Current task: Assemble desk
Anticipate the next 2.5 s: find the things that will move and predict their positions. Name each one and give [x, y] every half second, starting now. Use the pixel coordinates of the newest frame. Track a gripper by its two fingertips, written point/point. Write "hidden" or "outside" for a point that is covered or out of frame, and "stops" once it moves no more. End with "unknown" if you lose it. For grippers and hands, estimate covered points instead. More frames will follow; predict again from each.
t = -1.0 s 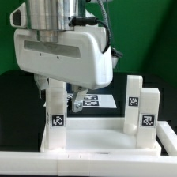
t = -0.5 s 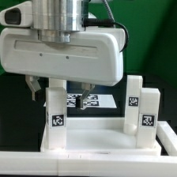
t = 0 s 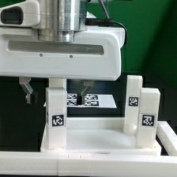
white desk leg: [56, 118] [55, 118] [53, 117] [54, 115] [56, 114] [58, 114]
white desk tabletop: [99, 138] [98, 139] [98, 138] [100, 136] [101, 136] [102, 137]
white desk leg: [133, 105] [133, 105] [135, 106] [141, 105] [143, 105] [144, 106]
white desk leg: [58, 104] [57, 104] [59, 103] [65, 100] [68, 100] [69, 101]
gripper: [37, 103]/[76, 104] [46, 104]/[63, 104] [45, 103]/[63, 104] [46, 101]/[61, 103] [46, 99]/[66, 103] [56, 78]/[89, 84]

